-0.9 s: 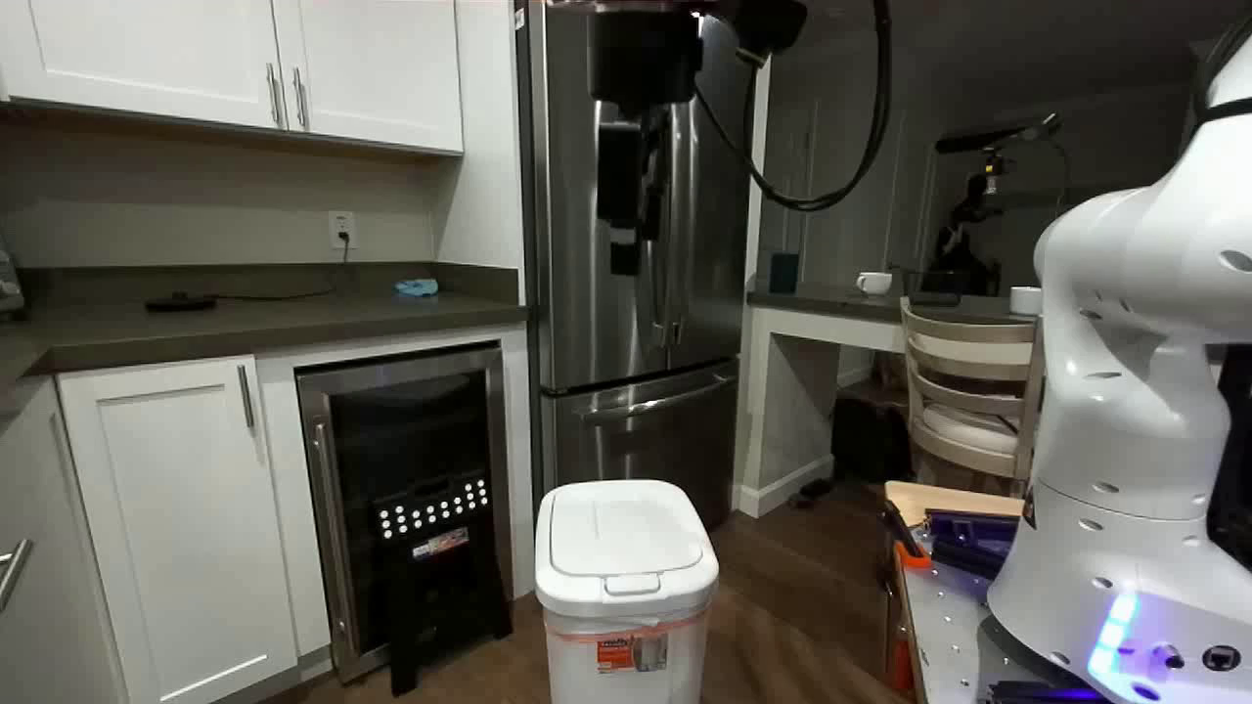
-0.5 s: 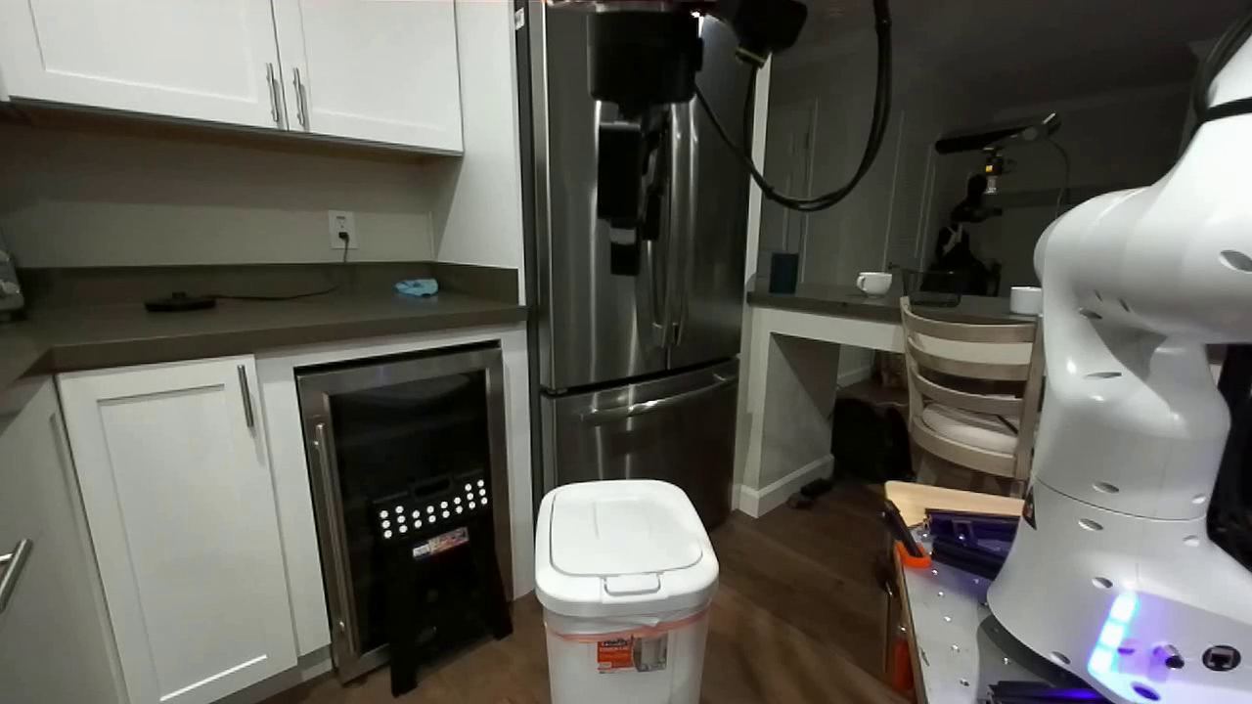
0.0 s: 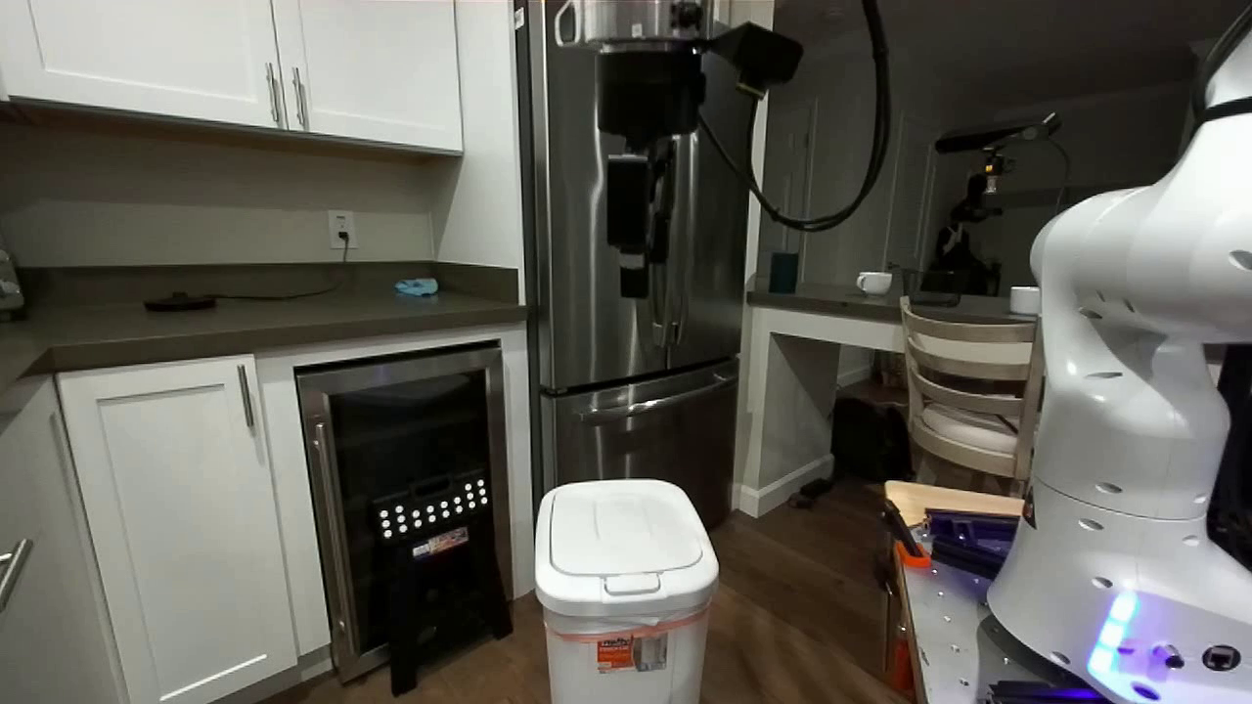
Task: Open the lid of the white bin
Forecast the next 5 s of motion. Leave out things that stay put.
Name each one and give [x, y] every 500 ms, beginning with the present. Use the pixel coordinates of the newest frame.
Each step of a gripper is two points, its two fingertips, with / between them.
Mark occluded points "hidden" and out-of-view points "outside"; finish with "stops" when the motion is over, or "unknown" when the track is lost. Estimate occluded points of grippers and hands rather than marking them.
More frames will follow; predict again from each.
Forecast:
white bin lid: [624, 528] [624, 528] [624, 528] [624, 528] [624, 528] [624, 528] [624, 528] [624, 528] [624, 516] [617, 440] [616, 431]
robot gripper: [634, 295]/[655, 262] [612, 358]/[633, 326] [607, 412]/[633, 382] [610, 459]/[638, 426] [615, 493]/[640, 464] [632, 509]/[646, 495] [648, 536]/[651, 531] [630, 572]/[631, 569] [624, 587]/[626, 583] [619, 589]/[621, 585] [639, 558]/[641, 554]

